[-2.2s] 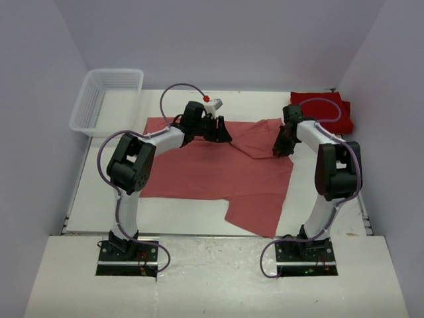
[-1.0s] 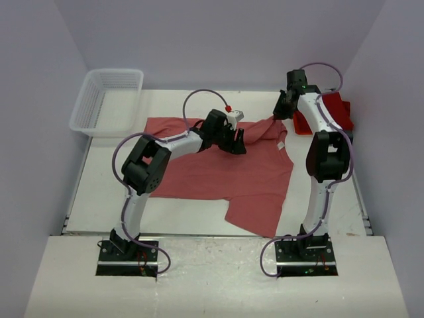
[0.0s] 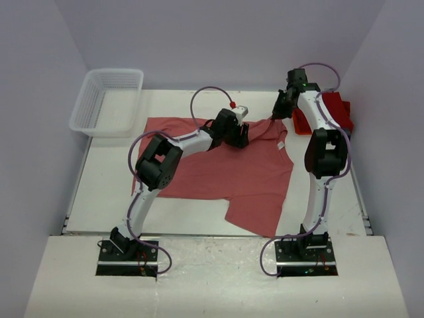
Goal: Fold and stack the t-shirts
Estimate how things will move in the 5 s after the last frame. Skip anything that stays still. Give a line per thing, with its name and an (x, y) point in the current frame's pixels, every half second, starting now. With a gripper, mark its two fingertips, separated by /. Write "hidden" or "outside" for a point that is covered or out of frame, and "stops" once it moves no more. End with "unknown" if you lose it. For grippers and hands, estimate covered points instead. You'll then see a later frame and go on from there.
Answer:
robot's left gripper: (238, 140)/(248, 144) (244, 142)/(246, 143) (245, 142)/(245, 142) (240, 142)/(240, 142) (237, 153)/(238, 153) (234, 163)/(236, 163) (225, 160)/(227, 160) (228, 151)/(231, 153) (236, 140)/(236, 140) (231, 136)/(231, 136) (233, 138)/(233, 138)
robot's right gripper: (272, 119)/(272, 119) (272, 119)/(272, 119) (271, 119)/(271, 119) (270, 139)/(270, 139) (267, 146)/(267, 146) (268, 155)/(268, 155) (271, 164)/(271, 164) (273, 168)/(281, 170) (270, 117)/(274, 118) (280, 114)/(286, 116) (276, 125)/(282, 127)

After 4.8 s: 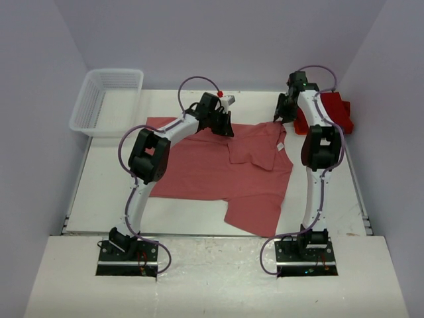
robot's left gripper: (233, 136)/(233, 136) (233, 138)/(233, 138) (232, 141)/(232, 141) (229, 140)/(229, 140) (229, 140)/(229, 140) (232, 130)/(237, 131) (232, 156)/(237, 157) (232, 155)/(236, 156) (228, 158)/(232, 159) (218, 154)/(226, 157) (219, 151)/(227, 154)
robot's right gripper: (275, 121)/(281, 123) (279, 125)/(282, 126) (281, 126)/(281, 126) (287, 130)/(287, 130) (287, 126)/(293, 128) (284, 119)/(286, 120) (269, 148)/(269, 148) (264, 150)/(264, 150) (264, 155)/(264, 155) (267, 141)/(267, 141) (262, 181)/(264, 182)

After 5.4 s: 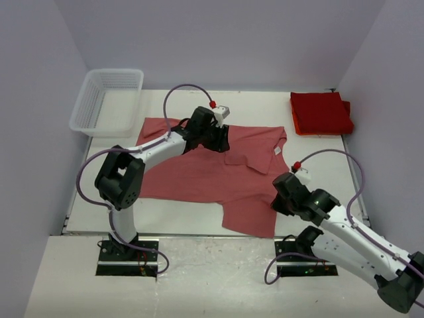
robot's left gripper: (221, 146)/(229, 149) (226, 154)/(233, 157) (227, 154)/(234, 157) (227, 155)/(235, 158) (227, 154)/(234, 158) (184, 154)/(205, 155) (136, 175)/(154, 169) (125, 186)/(137, 179) (125, 199)/(137, 191) (122, 199)/(130, 192) (125, 194)/(125, 194)
robot's right gripper: (272, 205)/(273, 205) (268, 233)/(271, 235) (270, 232)/(274, 235) (268, 233)/(277, 238) (268, 235)/(268, 235) (262, 213)/(262, 213) (251, 210)/(251, 210) (255, 212)/(255, 212) (256, 212)/(256, 212) stops

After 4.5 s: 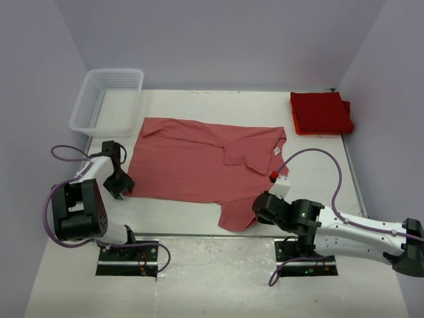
salmon pink t-shirt: (214, 168) (214, 168) (213, 168) (212, 165) (212, 157) (211, 152) stops
robot's left gripper: (122, 198)/(129, 192) (125, 194)/(125, 194) (130, 185)/(130, 185) (138, 184)/(138, 184) (135, 159)/(135, 159) (134, 145)/(134, 145) (140, 136)/(140, 136) (140, 137)/(140, 137) (138, 137)/(138, 137) (139, 139)/(139, 139) (137, 136)/(149, 129)
robot's right gripper: (257, 212)/(257, 212) (259, 214)/(259, 214) (269, 210)/(269, 210) (282, 191)/(282, 191) (280, 159)/(280, 159) (284, 142)/(284, 142) (279, 137)/(279, 137) (280, 129)/(280, 129) (276, 130)/(276, 130) (276, 125)/(276, 125) (272, 121)/(273, 121)

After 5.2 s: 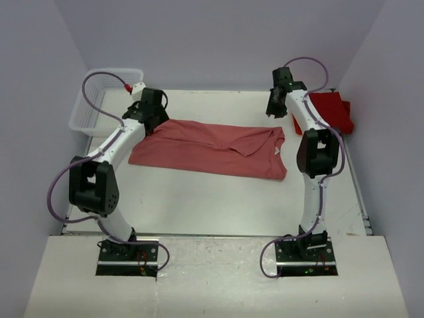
robot's left gripper: (146, 124)/(160, 117) (183, 134)/(186, 133) (187, 134)/(189, 133) (187, 134)/(190, 133) (188, 134)/(190, 133) (188, 135)/(190, 134) (191, 139)/(193, 138) (211, 144)/(213, 144) (239, 149)/(239, 149) (238, 151)/(239, 151) (234, 153)/(234, 153)
robot's right gripper: (270, 116)/(275, 117) (257, 138)/(263, 139) (245, 149)/(251, 150) (240, 156)/(245, 156) (244, 155)/(245, 155) (244, 148)/(244, 148) (224, 119)/(243, 117) (253, 144)/(275, 145) (273, 165)/(289, 169) (276, 171)/(280, 172) (283, 171)/(284, 171)

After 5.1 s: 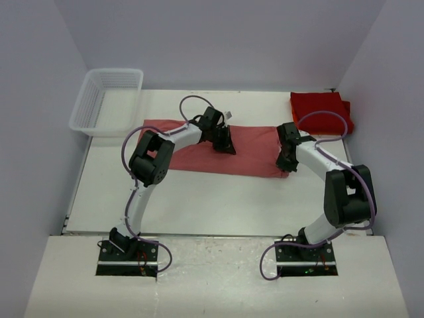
salmon pink t-shirt: (213, 149) (214, 150) (214, 150) (213, 150) (200, 140) (190, 134) (190, 134) (190, 134) (190, 135) (191, 136) (216, 140)
robot's left gripper: (234, 153)/(234, 153) (233, 151)/(233, 151) (248, 134)/(248, 134) (264, 159)/(264, 159) (249, 136)/(249, 136) (238, 125)/(238, 125) (243, 118)/(244, 118) (177, 137)/(177, 137) (162, 153)/(162, 153) (166, 161)/(166, 161) (210, 167)/(210, 167)
robot's right gripper: (284, 170)/(285, 171) (284, 168)/(292, 172) (289, 153)/(289, 153) (282, 154)/(282, 154) (265, 165)/(265, 165) (245, 178)/(245, 178) (243, 178)/(243, 178) (246, 173)/(246, 173) (249, 173)/(249, 173) (251, 172)/(251, 172) (255, 169)/(255, 169)

